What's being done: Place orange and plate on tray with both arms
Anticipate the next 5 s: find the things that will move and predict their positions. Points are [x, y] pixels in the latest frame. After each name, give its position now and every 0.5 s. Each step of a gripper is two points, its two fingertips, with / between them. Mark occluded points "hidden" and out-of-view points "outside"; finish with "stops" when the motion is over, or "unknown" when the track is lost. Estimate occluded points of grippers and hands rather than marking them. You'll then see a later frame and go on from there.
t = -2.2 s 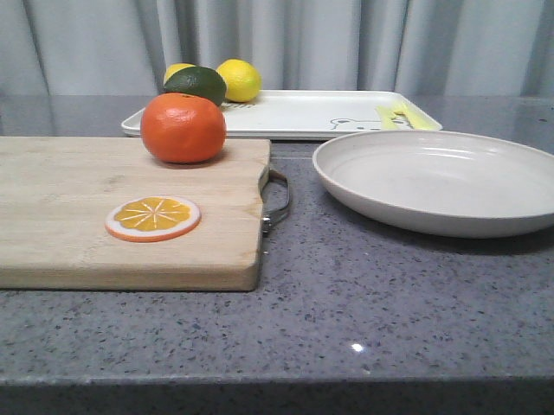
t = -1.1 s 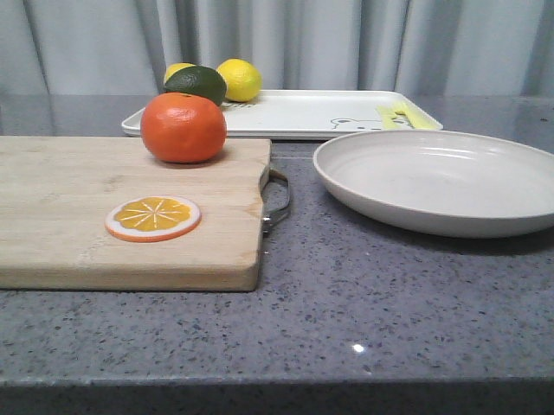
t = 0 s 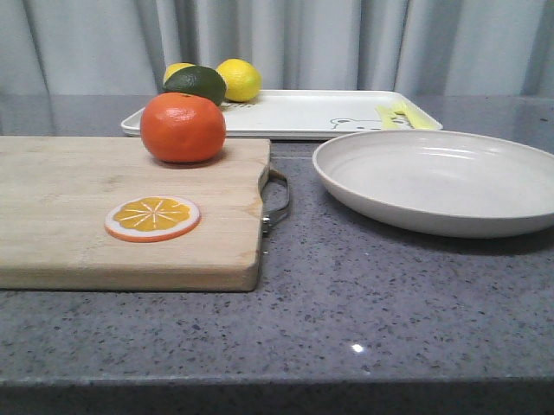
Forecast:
whole orange: [183, 128] [183, 128] [183, 128] [183, 128] [183, 128] [185, 129] [223, 96] [322, 74] [399, 127] [416, 147] [416, 150]
robot's left gripper: outside outside outside [88, 53]/[153, 35] [152, 102]/[215, 84] [168, 139]/[225, 126] [188, 115]/[238, 100] [313, 87]/[368, 70] [384, 147]/[442, 134] [393, 156]/[455, 143] [390, 156]/[460, 141]

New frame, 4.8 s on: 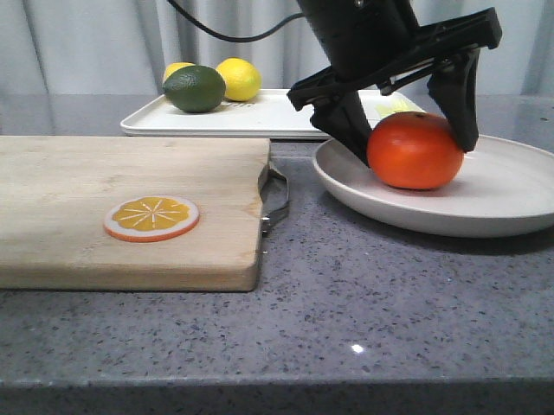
whole orange: [415, 150] [419, 150] [419, 150] [419, 150] [419, 150] [419, 150] [419, 150] [419, 150] [417, 152] [403, 126] [375, 56]
round white plate: [447, 182] [447, 182] [447, 182] [447, 182] [447, 182] [447, 182] [447, 182] [447, 182] [448, 185] [436, 160] [406, 89]
robot's left gripper: [390, 157]/[457, 143] [389, 118]/[460, 102] outside outside outside outside outside outside outside stops
robot's right gripper: outside outside outside outside outside outside outside outside [545, 176]/outside outside [518, 76]/[522, 77]

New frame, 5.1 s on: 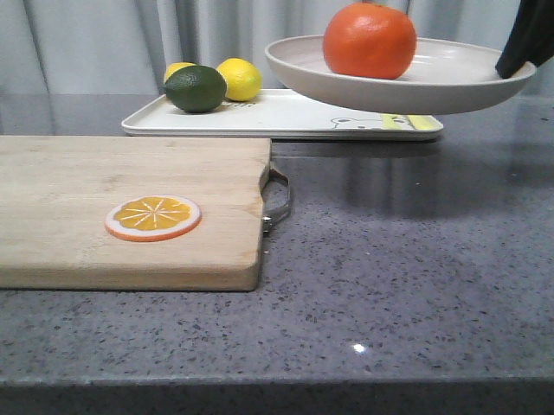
whole orange: [370, 42] [323, 41] [289, 78] [289, 80] [288, 83] [285, 87] [283, 92] stops
round white plate: [400, 75] [342, 67] [304, 97] [302, 96] [301, 98] [299, 102] [298, 106] stops
robot's right gripper: [501, 71]/[504, 72] [425, 67]/[428, 69] [378, 96]/[380, 97] [372, 93]/[374, 94] [370, 98]/[373, 100] [366, 85]/[384, 92] [408, 25]/[409, 25] outside outside outside outside

